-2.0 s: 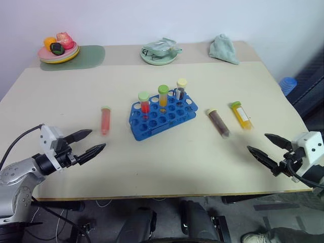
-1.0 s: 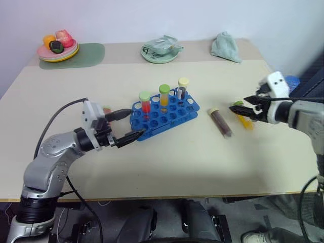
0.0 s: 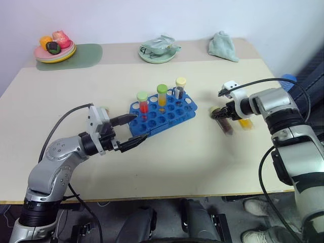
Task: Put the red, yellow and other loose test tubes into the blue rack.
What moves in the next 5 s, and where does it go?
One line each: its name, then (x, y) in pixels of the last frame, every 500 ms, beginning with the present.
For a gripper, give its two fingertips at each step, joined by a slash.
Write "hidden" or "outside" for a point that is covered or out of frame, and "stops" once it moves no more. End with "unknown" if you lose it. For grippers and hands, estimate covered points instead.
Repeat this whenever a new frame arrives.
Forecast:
dark brown test tube with cream cap: (222, 121) (210, 120) (175, 80) (187, 94) (185, 93) (183, 97) (186, 102) (183, 101) stops
yellow test tube with green cap: (242, 115) (244, 113) hidden (236, 111) (233, 111) (233, 111) (236, 112) (233, 111) (234, 111) (233, 111) (223, 110)
red test tube with pale green cap: (103, 120) (103, 120) (104, 120) hidden hidden hidden hidden (97, 123) hidden hidden (96, 123)
left gripper: (138, 115)/(148, 135) (138, 116)/(149, 136) (136, 115)/(148, 134) (137, 113)/(148, 133) (137, 113)/(148, 133) (137, 113)/(149, 133) (140, 111)/(151, 131) (143, 112)/(155, 131) stops
right gripper: (211, 116)/(215, 111) (197, 119)/(204, 111) (166, 70)/(181, 64) (182, 83)/(194, 83) (180, 82)/(192, 81) (176, 90)/(191, 82) (204, 77)/(226, 66) (228, 96)/(247, 91) (221, 107)/(236, 102) (221, 109)/(230, 103) (211, 109)/(220, 101)

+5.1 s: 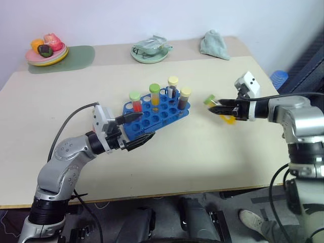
yellow test tube with green cap: (220, 110) (175, 82) (169, 90) (163, 98) (161, 100) (160, 102) (162, 110) (163, 110) (167, 109) stops
left gripper: (143, 113)/(155, 133) (140, 117)/(152, 135) (133, 118)/(146, 135) (130, 119)/(143, 136) (129, 118)/(143, 136) (128, 119)/(142, 136) (127, 118)/(141, 134) (118, 113)/(134, 125) (92, 105)/(111, 106) (86, 104)/(106, 106) (90, 112)/(106, 114)
right gripper: (208, 109)/(217, 100) (166, 72)/(181, 69) (160, 82)/(174, 79) (154, 90)/(168, 87) (153, 93)/(166, 90) (151, 94)/(165, 90) (148, 102)/(166, 90) (157, 111)/(172, 92) (184, 129)/(195, 107) (185, 117)/(192, 89) (182, 112)/(191, 85)

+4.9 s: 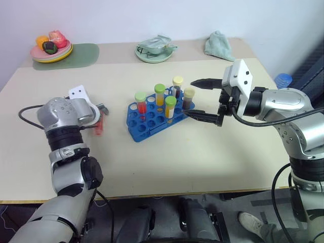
red test tube with pale green cap: (99, 121) (94, 126) (124, 112) (144, 105) (148, 108) (152, 111) (155, 111) (159, 111) (157, 113) (149, 116) (152, 120)
left gripper: (90, 111)/(108, 113) (88, 117)/(101, 119) (123, 101)/(133, 105) (144, 93)/(154, 99) (148, 97)/(157, 102) (152, 100)/(160, 106) (154, 100)/(163, 107) (157, 101)/(167, 107) (155, 103)/(165, 109) (143, 109)/(164, 116) (146, 111)/(159, 127)
right gripper: (182, 111)/(190, 84) (183, 116)/(192, 89) (184, 119)/(193, 92) (187, 120)/(199, 95) (190, 119)/(204, 94) (193, 117)/(210, 93) (193, 123)/(209, 100) (193, 131)/(208, 108) (196, 140)/(210, 118) (195, 139)/(209, 117) (194, 139)/(208, 116)

